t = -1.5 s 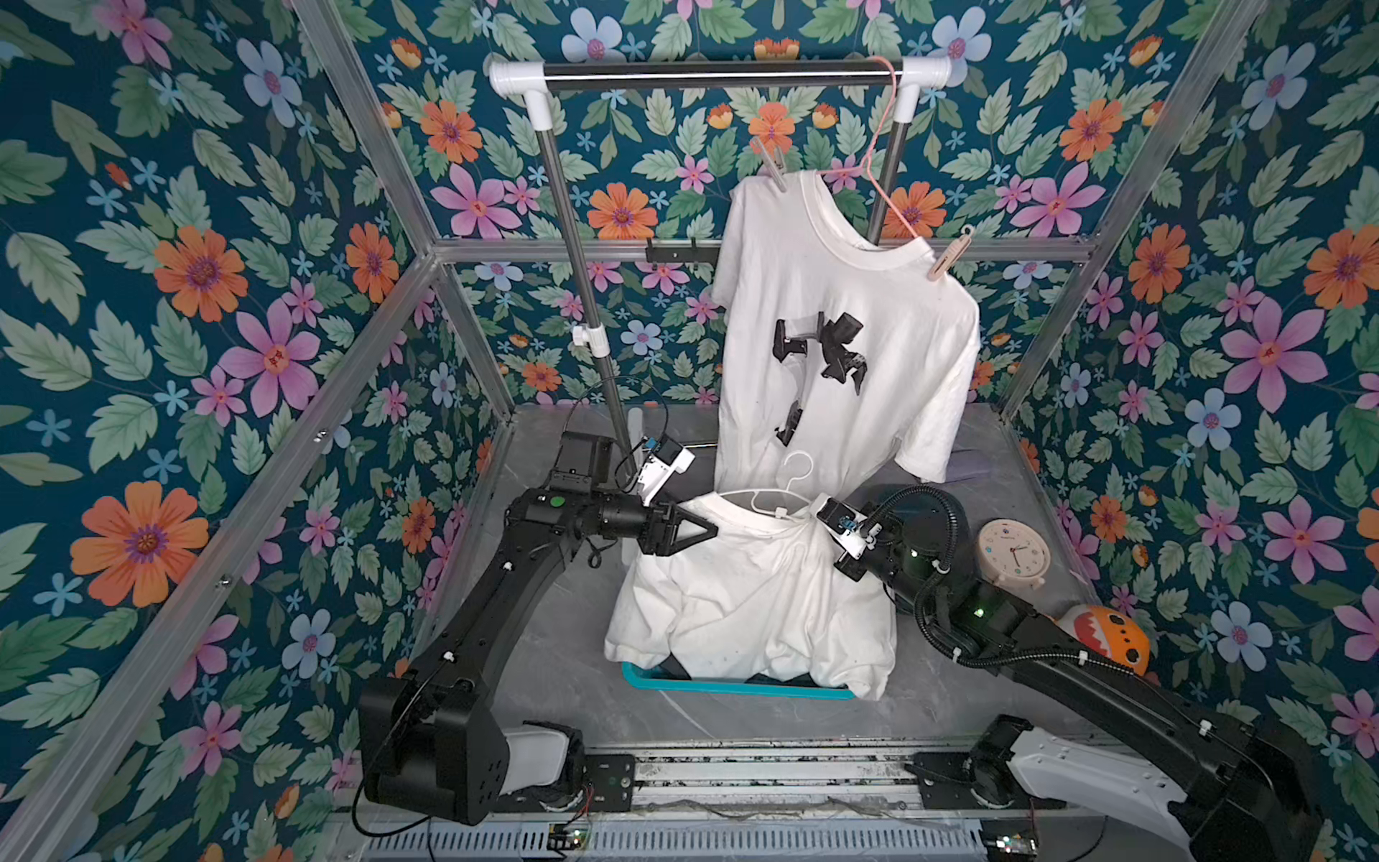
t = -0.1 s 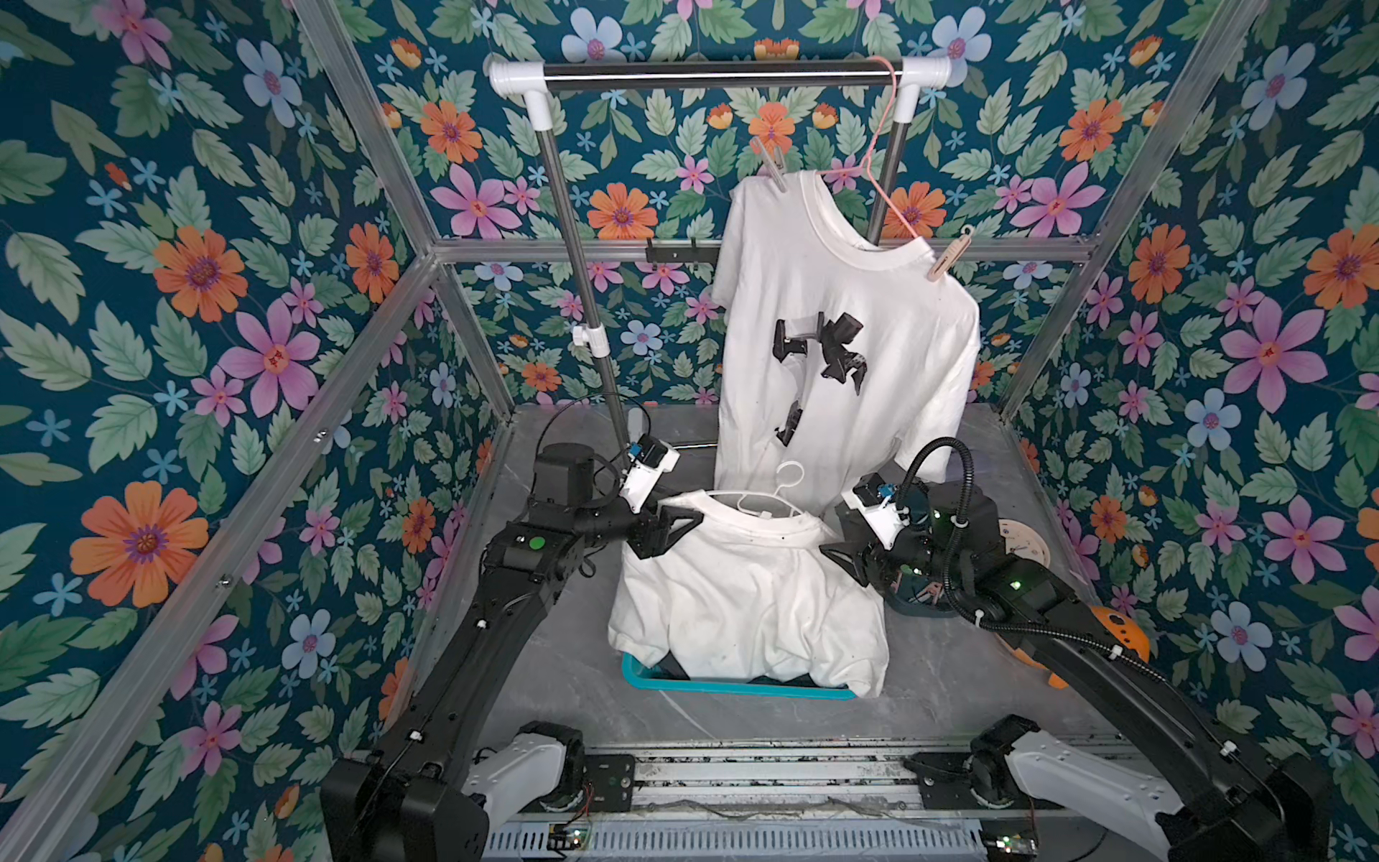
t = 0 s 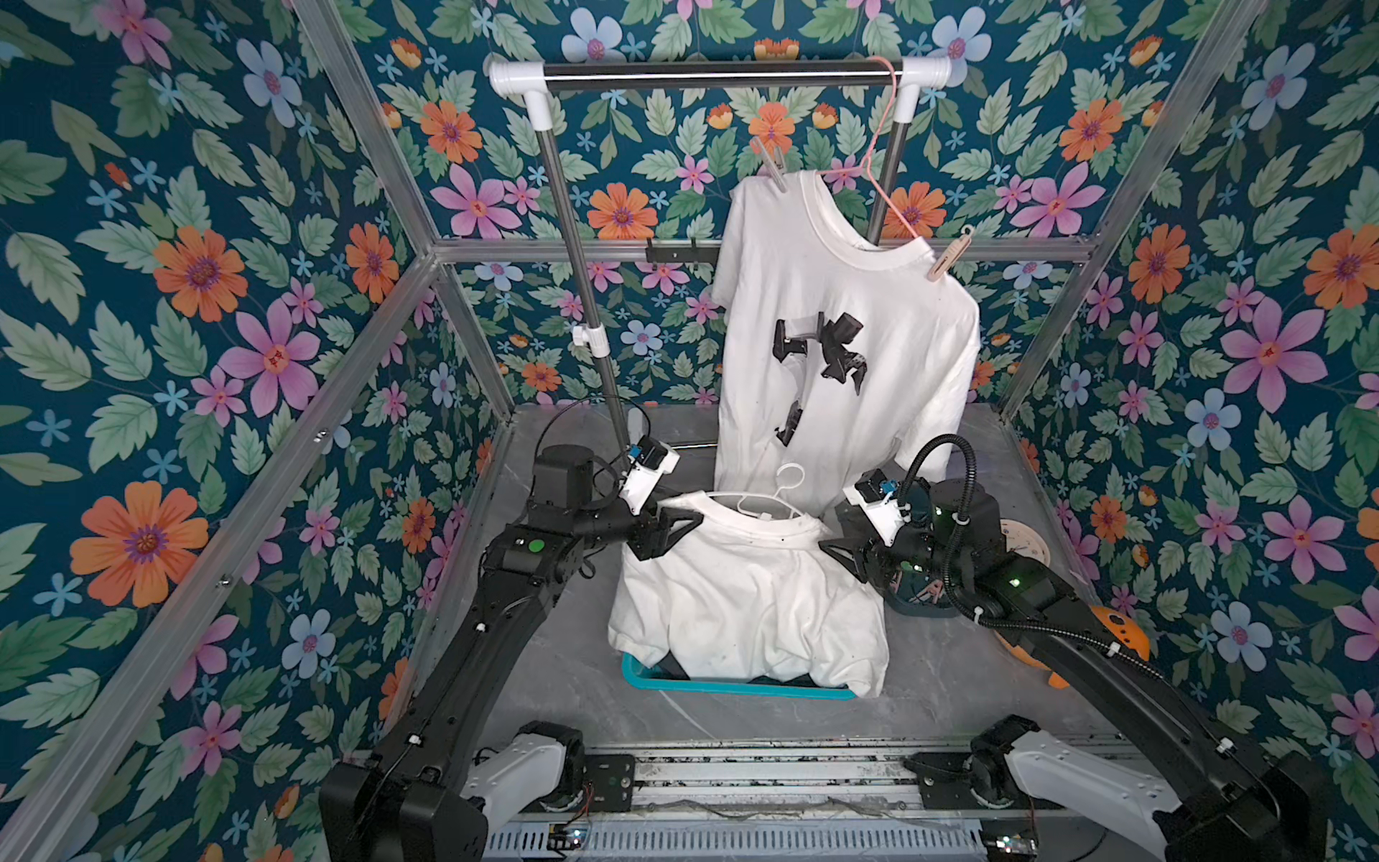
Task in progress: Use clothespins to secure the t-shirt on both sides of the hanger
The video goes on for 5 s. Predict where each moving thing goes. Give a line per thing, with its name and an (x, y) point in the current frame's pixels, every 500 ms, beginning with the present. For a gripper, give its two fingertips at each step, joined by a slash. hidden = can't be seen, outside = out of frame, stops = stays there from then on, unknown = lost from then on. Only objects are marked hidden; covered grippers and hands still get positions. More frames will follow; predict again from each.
robot's left gripper: (685, 498)/(703, 518) (685, 499)/(702, 523) (688, 493)/(705, 519) (699, 487)/(711, 508) (711, 508)/(715, 520) (712, 514)/(714, 520) (704, 512)/(706, 515) (695, 518)/(697, 521) stops
robot's right gripper: (819, 545)/(837, 520) (799, 542)/(808, 523) (807, 537)/(808, 534) (818, 532)/(819, 529) (822, 520)/(824, 517) (821, 514)/(823, 511) (820, 533)/(844, 498) (870, 523)/(902, 511) (922, 538)/(956, 545) (918, 550)/(950, 559) (929, 547)/(959, 558)

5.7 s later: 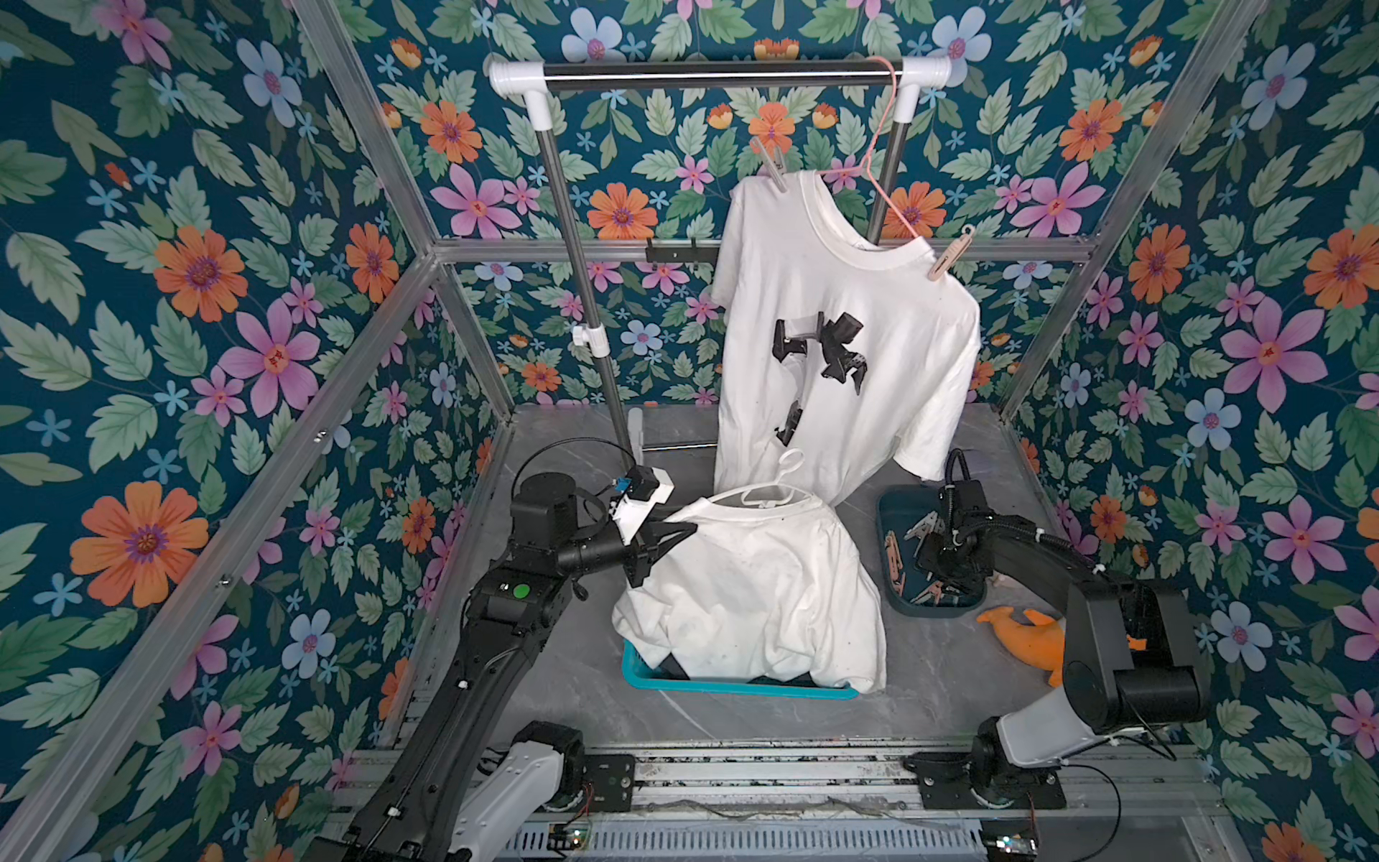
robot's right gripper: (923, 568)/(954, 582) (906, 566)/(935, 584) (911, 551)/(939, 568) (889, 541)/(917, 556) (891, 546)/(918, 561) (909, 548)/(937, 564) (924, 557)/(955, 575) (906, 557)/(930, 574) (914, 563)/(929, 573) (920, 558)/(943, 573) (898, 565)/(918, 584)

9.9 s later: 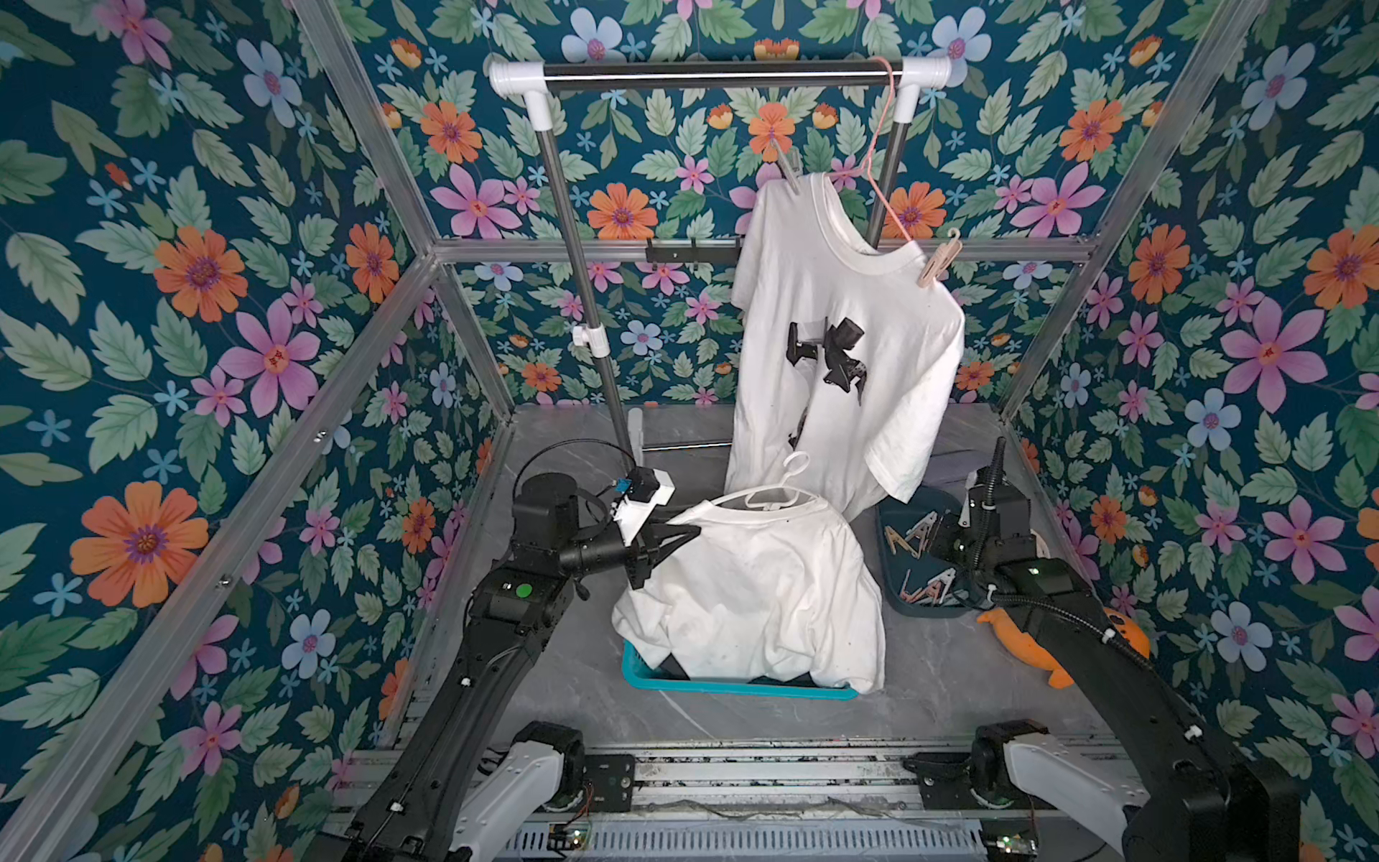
plain white t-shirt: (750, 595) (752, 595) (754, 593) (756, 588) (757, 577) (758, 565) (758, 556) stops
white plastic hanger: (761, 493) (765, 498) (767, 498) (769, 489) (768, 473) (768, 457) (767, 444) stops
salmon pink clothespin: hidden (922, 528) (903, 487) (886, 474) (886, 459) (886, 443) (886, 431) (886, 435) (888, 435) (881, 439) (875, 445)
robot's left gripper: (699, 525)/(700, 528) (700, 528)/(701, 532) (698, 529)/(700, 533) (697, 519)/(698, 523) (693, 500)/(694, 503) (685, 482)/(686, 486) stops
robot's right gripper: (936, 527)/(943, 529) (927, 508)/(933, 509) (903, 476)/(907, 475) (886, 463)/(889, 461) (880, 456)/(882, 452) (884, 435)/(886, 431) (888, 420)/(889, 416) (887, 426)/(887, 421) (892, 425)/(890, 420) (886, 429)/(885, 424) (875, 438)/(873, 434)

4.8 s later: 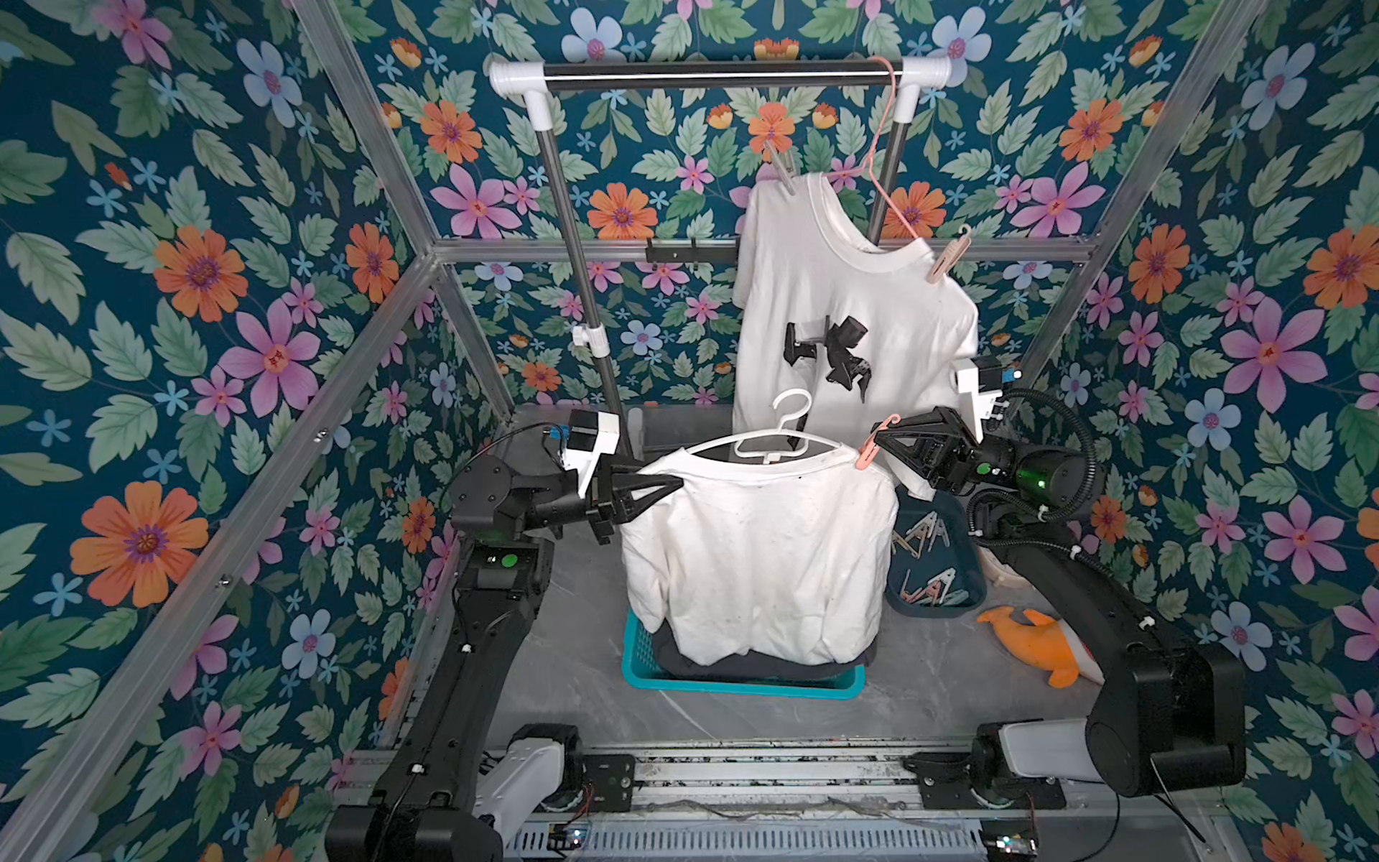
salmon pink clothespin: (877, 442) (872, 445) (871, 442) (875, 447) (882, 450) (882, 450) (882, 445) (888, 444) (892, 443) (877, 433) (851, 421)
robot's right gripper: (878, 433)/(876, 428) (874, 446)/(869, 434) (897, 449)/(889, 424) (894, 485)/(899, 459) (881, 488)/(881, 470) (875, 486)/(875, 483) (874, 485)/(874, 482) (884, 483)/(885, 480) (887, 481)/(888, 478) (888, 477)/(888, 474) (888, 486)/(906, 469)

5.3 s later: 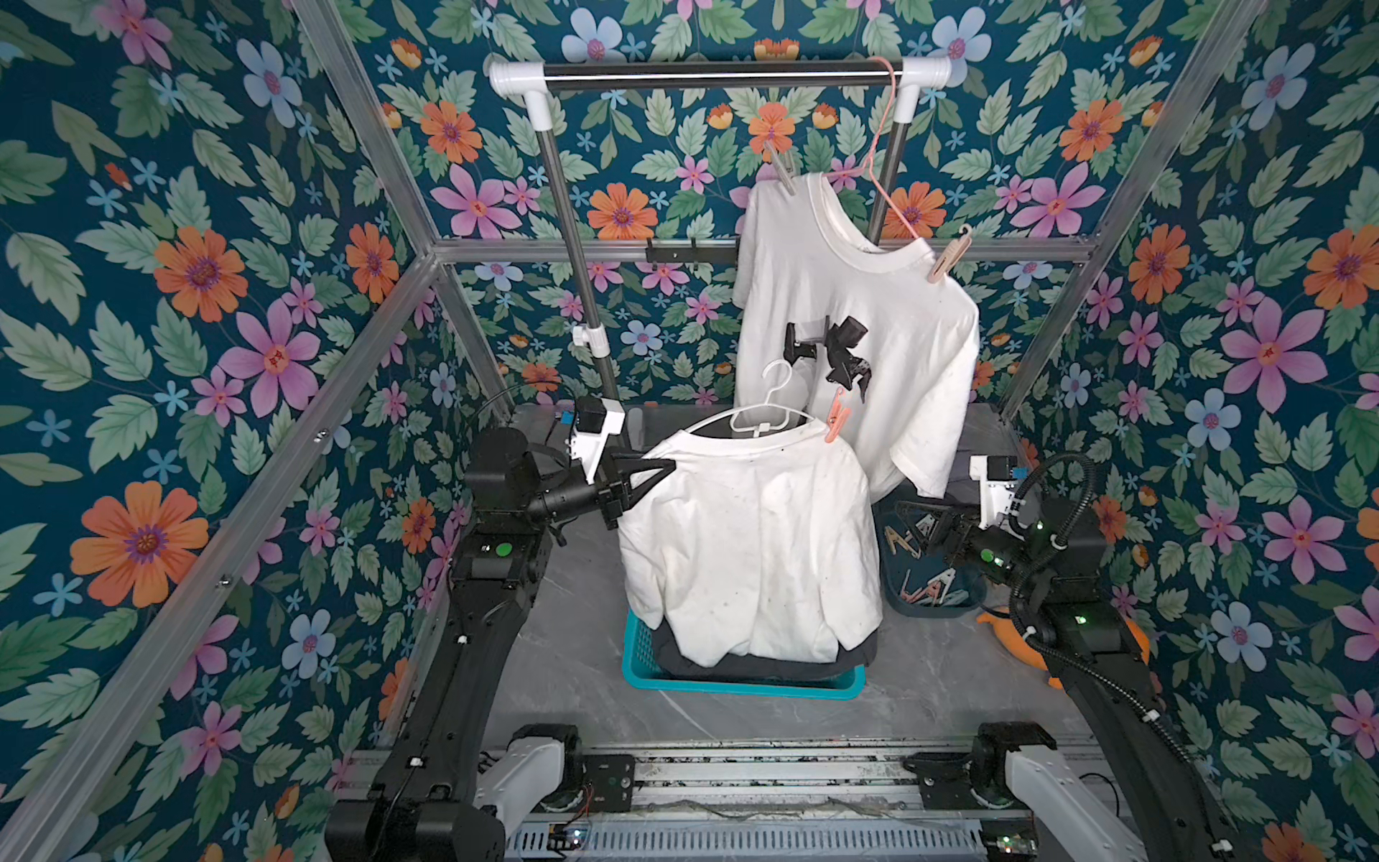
plain white t-shirt: (750, 541) (726, 524) stops
white plastic hanger: (752, 416) (711, 399) (720, 403) stops
salmon pink clothespin: (836, 416) (780, 384) (796, 385) stops
robot's left gripper: (673, 459)/(674, 462) (646, 449)/(648, 451) stops
robot's right gripper: (898, 505)/(924, 502) (918, 532)/(950, 547) (915, 557)/(950, 577) (901, 577)/(930, 593) (903, 569)/(923, 581) (907, 553)/(931, 564) (901, 554)/(924, 567) (898, 558)/(918, 570) (902, 558)/(921, 568) (905, 559)/(920, 565) (906, 568)/(922, 574)

